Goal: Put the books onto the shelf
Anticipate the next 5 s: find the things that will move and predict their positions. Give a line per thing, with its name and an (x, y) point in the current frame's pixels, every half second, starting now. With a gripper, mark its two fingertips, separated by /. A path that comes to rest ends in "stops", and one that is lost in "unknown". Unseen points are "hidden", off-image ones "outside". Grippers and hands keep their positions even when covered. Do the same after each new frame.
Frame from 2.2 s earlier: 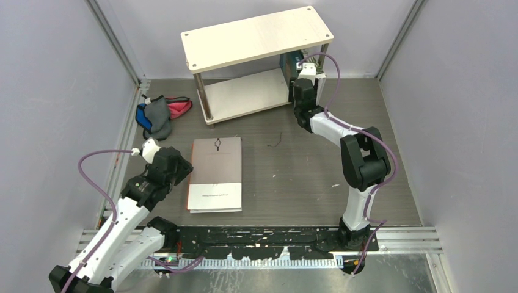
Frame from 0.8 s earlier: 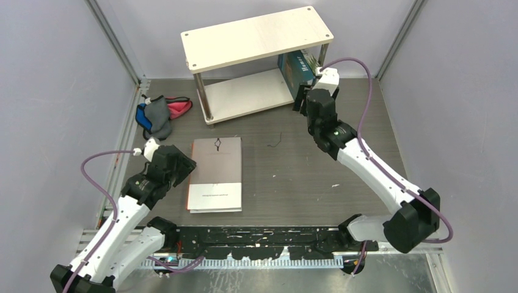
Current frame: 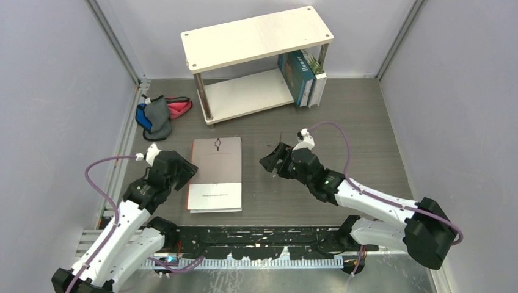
taupe and white book: (215, 174) (215, 174) (215, 175) (215, 175) (219, 172) (224, 166) (230, 160) (240, 153) (255, 143) (267, 141) (272, 145)
robot's right gripper: (262, 160)/(276, 164) (242, 170)/(253, 176) (230, 181)/(240, 186) (228, 185)/(237, 190) (229, 188)/(236, 191) (230, 182)/(237, 183) (237, 171)/(245, 171) (249, 158)/(257, 158) (264, 146)/(273, 147) (273, 146)/(283, 144) (273, 149)/(283, 145)

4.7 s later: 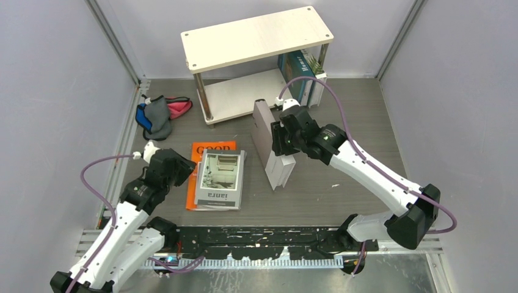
robot's right gripper: (274, 148)/(284, 145) (273, 150)/(282, 146) (270, 150)/(280, 146) (266, 151)/(281, 144) (267, 151)/(285, 143) (268, 165)/(286, 156) (272, 165)/(290, 158) (274, 168)/(290, 162) (277, 166)/(287, 162) (280, 165)/(290, 161) (280, 156)/(290, 152)

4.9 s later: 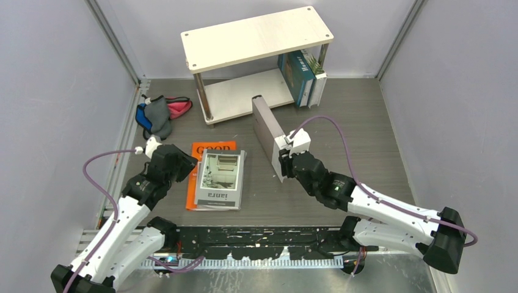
taupe and white book: (272, 138) (273, 124) (279, 112) (280, 100) (283, 90) (285, 83) stops
robot's left gripper: (189, 166)/(195, 159) (190, 166)/(196, 159) (192, 165)/(198, 159) (193, 163)/(199, 157) (196, 159)/(202, 153) (194, 156)/(200, 150) (193, 152)/(199, 145) stops
robot's right gripper: (280, 157)/(290, 153) (281, 146)/(291, 142) (283, 132)/(293, 129) (283, 116)/(294, 114) (284, 102)/(294, 100) (287, 92)/(297, 91) (288, 87)/(298, 85) (287, 85)/(297, 83) (285, 84)/(299, 81) (287, 87)/(301, 84) (291, 83)/(305, 80)

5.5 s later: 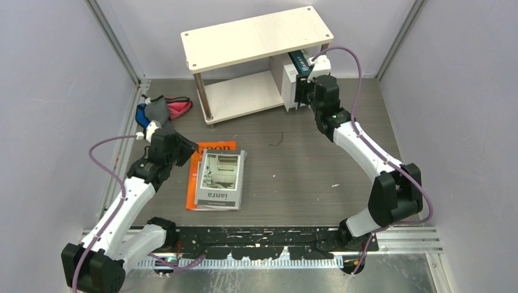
robot's left gripper: (190, 151)/(196, 144) (188, 159)/(194, 152) (190, 173)/(196, 166) (193, 181)/(199, 174) (197, 180)/(202, 174) (200, 175)/(201, 174) stops
robot's right gripper: (298, 87)/(313, 85) (297, 98)/(314, 96) (266, 147)/(281, 144) (256, 172)/(270, 170) (253, 172)/(267, 171) (254, 171)/(267, 170) (257, 178)/(271, 178) (248, 184)/(261, 186) (243, 187)/(255, 190) (237, 190)/(248, 192) (232, 193)/(241, 196)

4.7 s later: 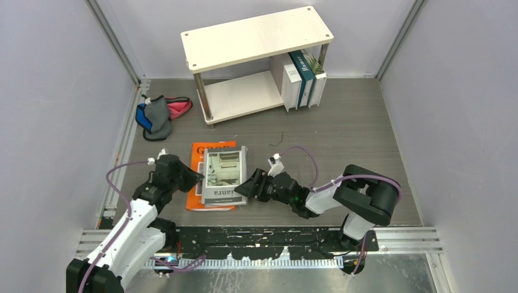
grey ianra book: (224, 176) (225, 175) (229, 170) (236, 163) (244, 157) (255, 153) (266, 149) stops
robot's right gripper: (235, 189)/(245, 192) (231, 192)/(239, 195) (233, 187)/(239, 188) (237, 181)/(244, 180) (256, 166)/(265, 164) (268, 158)/(278, 154) (270, 156)/(280, 151) (271, 162)/(284, 155) (269, 161)/(284, 153) (274, 163)/(291, 156) (273, 170)/(290, 163)

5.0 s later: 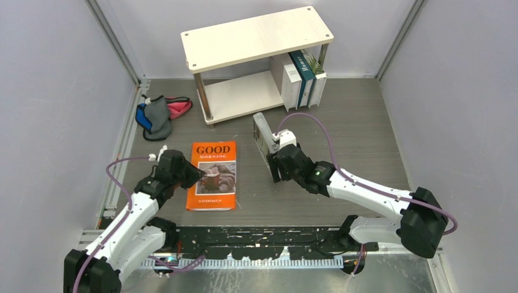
grey ianra book: (269, 146) (269, 146) (269, 146) (269, 141) (268, 127) (268, 111) (269, 97) (270, 89) (270, 85) stops
robot's left gripper: (202, 175)/(204, 172) (202, 175)/(204, 172) (202, 176)/(204, 174) (202, 176)/(205, 173) (203, 174)/(205, 172) (203, 173)/(205, 170) (204, 169)/(206, 167) (206, 164)/(209, 161) stops
robot's right gripper: (273, 170)/(290, 163) (270, 165)/(286, 159) (271, 162)/(280, 159) (273, 161)/(282, 158) (270, 147)/(280, 143) (269, 121)/(278, 119) (268, 108)/(278, 106) (269, 100)/(278, 98) (269, 94)/(278, 92) (272, 94)/(285, 91) (273, 95)/(285, 93)

